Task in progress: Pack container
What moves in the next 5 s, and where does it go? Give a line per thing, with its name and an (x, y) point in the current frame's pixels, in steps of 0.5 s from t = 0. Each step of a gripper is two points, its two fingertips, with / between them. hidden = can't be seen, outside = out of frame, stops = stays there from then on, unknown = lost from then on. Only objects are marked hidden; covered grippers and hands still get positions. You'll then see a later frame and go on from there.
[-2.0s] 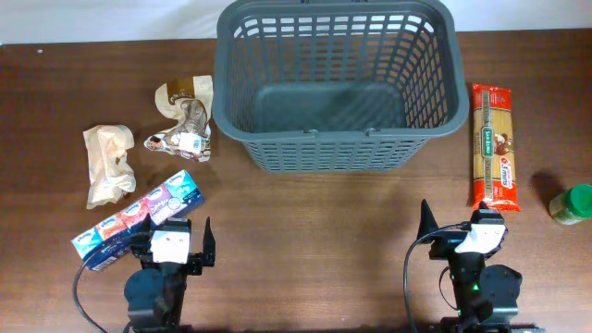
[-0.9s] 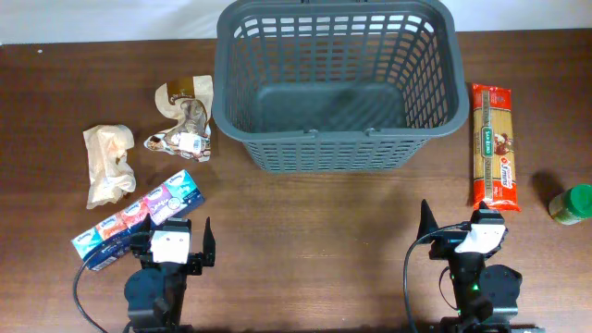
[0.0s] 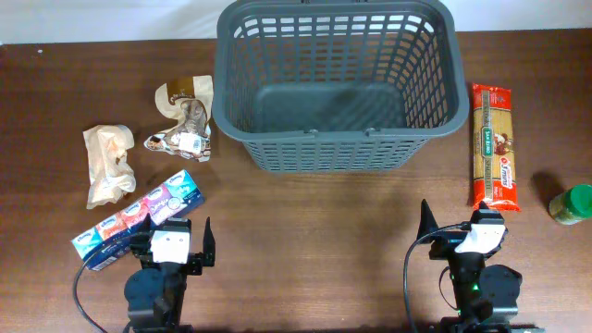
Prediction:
multicolour Kleenex tissue pack: (139, 220) (139, 220) (139, 220) (139, 220) (139, 220) (139, 220) (139, 220) (133, 205) (107, 126) (107, 61) (326, 24)
left gripper: (148, 215)/(208, 217) (146, 212)/(207, 215) (96, 190)/(177, 186) (113, 186)/(172, 198) (130, 183)/(167, 210) (142, 184)/(170, 216) (151, 190)/(176, 222) (147, 175)/(165, 197) (111, 91)/(134, 112) (128, 17)/(165, 32) (310, 23)/(327, 57)

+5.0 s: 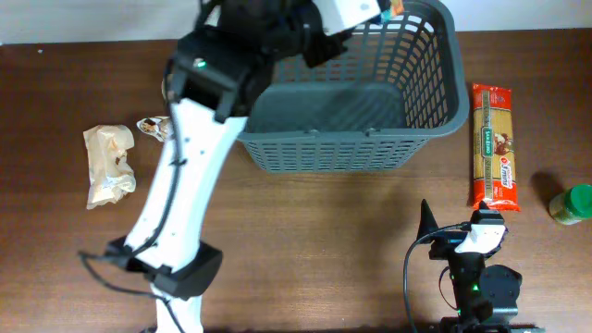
multicolour Kleenex tissue pack: (326, 24) (332, 84) (328, 114) (328, 122) stops
left gripper: (310, 23)/(327, 57) (328, 69)/(343, 98) (336, 97)/(347, 124) (341, 92)/(357, 124) (324, 63)/(345, 98) (258, 47)/(275, 82) (192, 30)/(205, 67) (158, 38)/(173, 69) (170, 82)/(199, 99) (175, 101)/(205, 113) (181, 105)/(199, 113)

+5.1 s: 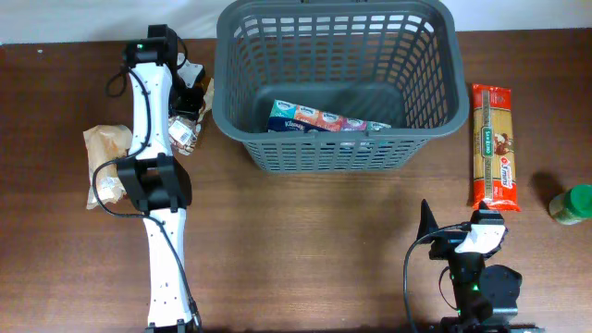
brown and cream printed pouch: (183, 114) (153, 51) (215, 14) (290, 31) (323, 60) (357, 89) (370, 101) stops
left gripper: (182, 105)/(198, 113) (150, 40)/(169, 51) (208, 14)/(225, 29) (276, 35)/(292, 54) (301, 56)/(319, 79) (327, 78)/(346, 105) (273, 81)/(299, 106) (166, 73)/(203, 92) (82, 73)/(126, 86) (90, 106)/(133, 115) (101, 143)/(143, 152)

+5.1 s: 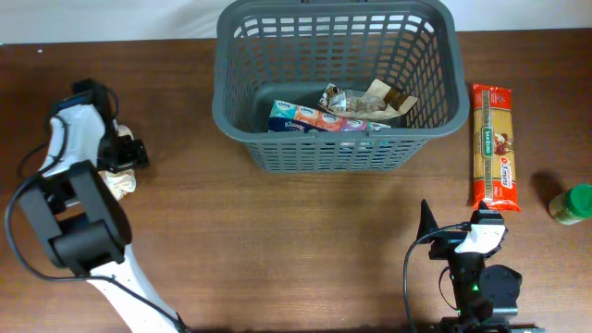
beige crumpled bag: (109, 165) (109, 165) (113, 161) (110, 110) (126, 13) (223, 36) (321, 58) (342, 75) (313, 88) (295, 95) (295, 95)
left gripper: (104, 151)/(145, 159) (96, 150)/(134, 152) (103, 159)/(130, 160) (98, 113)/(119, 116) (117, 13)/(140, 17) (210, 36)/(230, 47) (304, 59)/(320, 78) (326, 64)/(344, 85) (300, 56)/(323, 77) (243, 37)/(266, 62) (137, 2)/(154, 38)

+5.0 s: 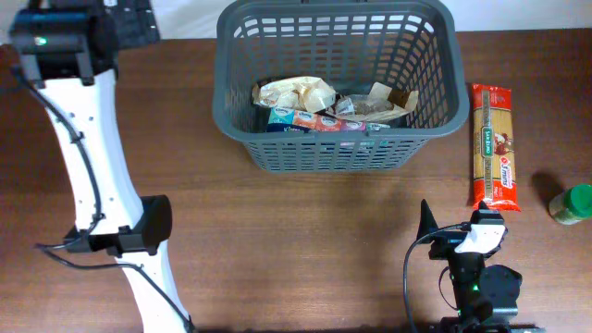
left gripper: (137, 2)/(154, 38) (133, 3)/(149, 40) (130, 3)/(144, 43) stops
right gripper: (424, 200)/(483, 202) (438, 194)/(499, 200) (452, 188)/(515, 197) (461, 184)/(524, 196) outside outside outside (507, 127)/(550, 133) (481, 126)/(521, 129) (483, 131)/(517, 134) (485, 136)/(512, 139)

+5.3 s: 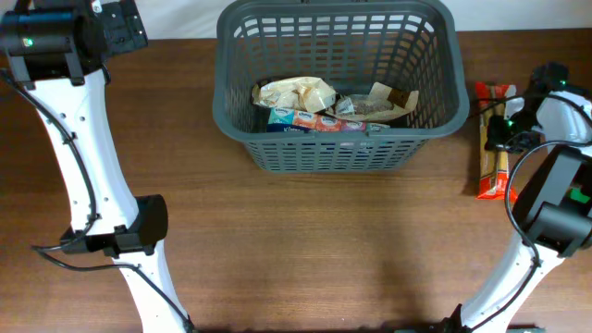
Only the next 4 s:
red-ended spaghetti packet: (496, 141) (561, 84) (516, 44) (399, 58) (348, 82) (333, 118) stops
right gripper: (487, 140)/(510, 142) (549, 85)/(568, 91) (503, 47)/(532, 56) (403, 76)/(425, 60) (357, 99)/(372, 74) (342, 117)/(362, 94) (524, 61)/(559, 85) (546, 109)/(575, 126) (569, 157)/(590, 166)

